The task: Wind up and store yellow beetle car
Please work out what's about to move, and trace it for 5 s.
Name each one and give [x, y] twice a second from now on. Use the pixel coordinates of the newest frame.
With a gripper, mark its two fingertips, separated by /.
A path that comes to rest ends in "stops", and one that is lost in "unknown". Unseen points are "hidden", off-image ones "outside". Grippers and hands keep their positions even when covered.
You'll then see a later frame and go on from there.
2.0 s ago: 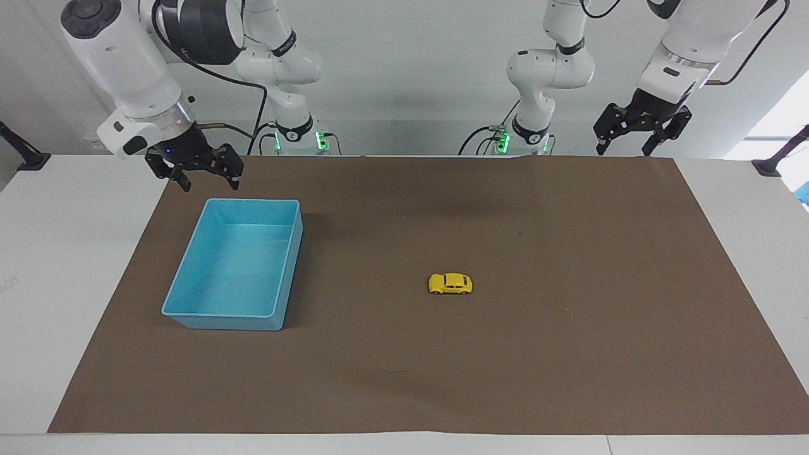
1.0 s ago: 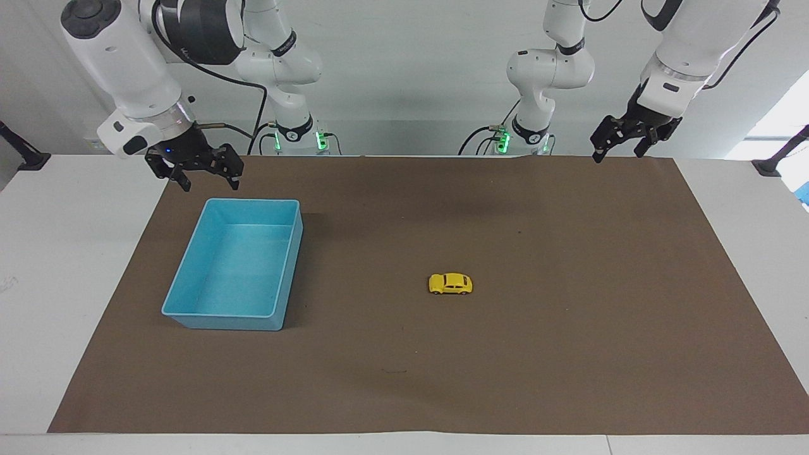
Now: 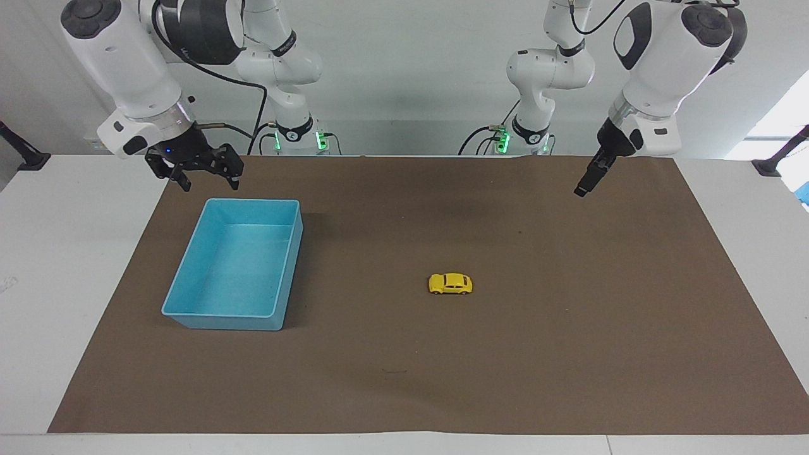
yellow toy beetle car: [450, 283] [450, 283] [450, 283] [450, 283] [450, 283] [450, 284] [449, 286] [458, 286] [485, 286] [502, 286] [469, 286]
robot's left gripper: [574, 199]/[586, 172] [540, 219]/[540, 189] [493, 245]/[487, 215] [471, 276]/[462, 245] [463, 300]/[452, 269] [463, 301]/[453, 271] [457, 293]/[452, 278] [465, 293]/[461, 278] [503, 295]/[499, 280] [515, 295]/[510, 280] [521, 307]/[512, 276]

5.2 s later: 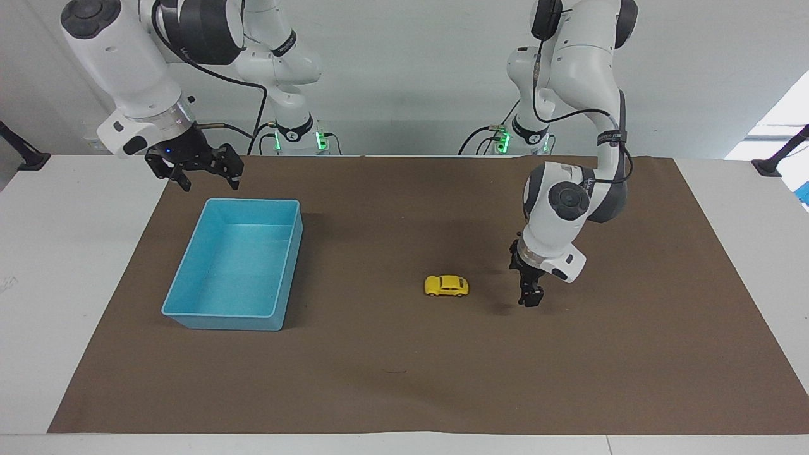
yellow toy beetle car: [446, 286] [318, 282] stops
robot's left gripper: [524, 303]/[514, 271] [528, 298]/[519, 266] [534, 295]/[526, 263] [547, 287]/[544, 255] [566, 272]/[575, 244] [577, 254]/[602, 235] [582, 231]/[619, 224] [597, 215]/[639, 216] [624, 185]/[668, 188] [623, 159]/[670, 163] [624, 156]/[669, 160]
robot's right gripper: [189, 187]/[234, 186] [189, 187]/[234, 186] [189, 187]/[234, 186] [189, 187]/[234, 186] [189, 187]/[234, 186] [186, 192]/[232, 191] [195, 193]/[239, 194] [207, 188]/[247, 196] [233, 177]/[265, 196] [252, 172]/[273, 197] [271, 168]/[280, 198]

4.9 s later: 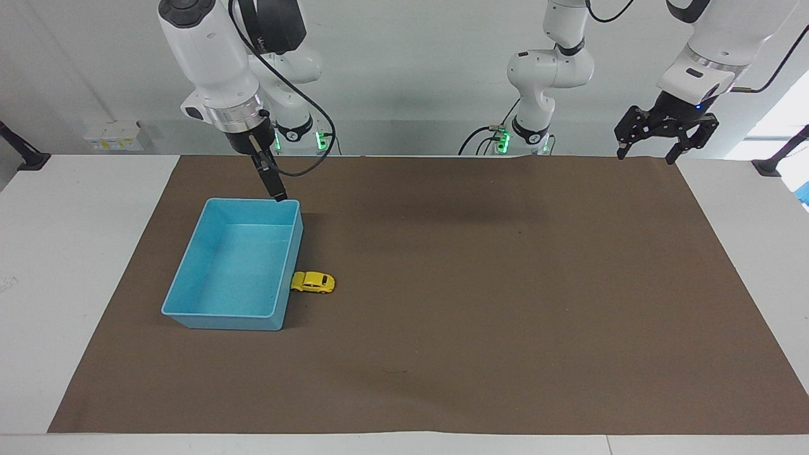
robot's right gripper: [268, 168]/[281, 197] [286, 168]/[285, 201] [296, 176]/[290, 209] [304, 201]/[296, 235] [313, 214]/[306, 246] [316, 225]/[309, 257] [321, 242]/[316, 272] [321, 257]/[318, 287] [323, 268]/[319, 296] [320, 272]/[316, 298] [320, 278]/[318, 295]

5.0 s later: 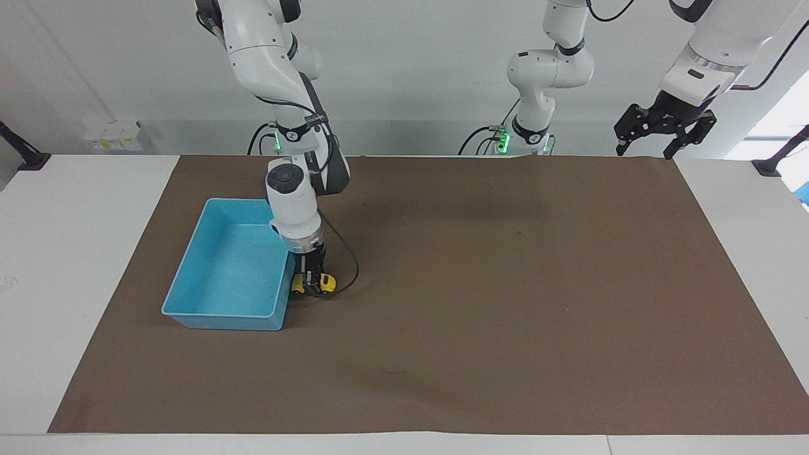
yellow toy beetle car: [313, 283] [312, 280] [307, 271] [307, 259] [303, 246] [290, 239] [249, 242] [220, 245] [225, 247] [240, 258] [248, 265]
robot's right gripper: [320, 279]/[318, 295] [318, 275]/[316, 291] [314, 267]/[312, 284] [311, 253]/[312, 270] [311, 236]/[318, 252] [284, 230]/[297, 243] [237, 233]/[255, 242] [211, 234]/[232, 237] [219, 237]/[240, 238] [235, 252]/[255, 252] [244, 260]/[263, 261]

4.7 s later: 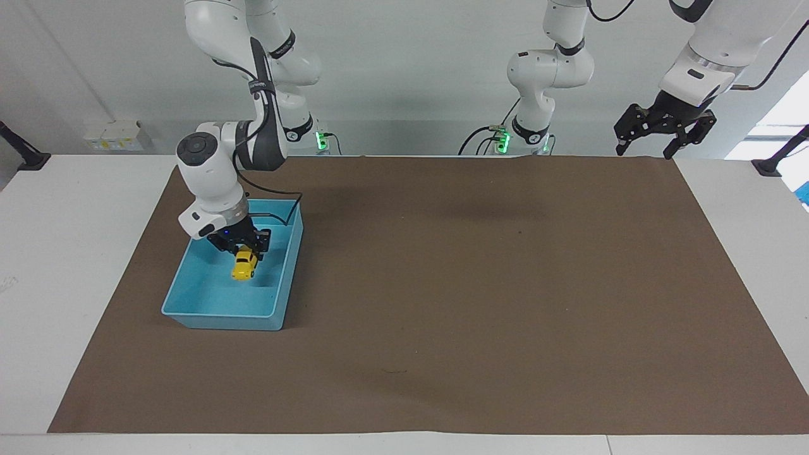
robot's right gripper: [239, 257]/[259, 257] [246, 262]/[265, 263] [242, 262]/[264, 262] [229, 256]/[264, 257] [217, 246]/[255, 247] [211, 232]/[251, 234] [214, 208]/[255, 211] [208, 176]/[252, 178] stops

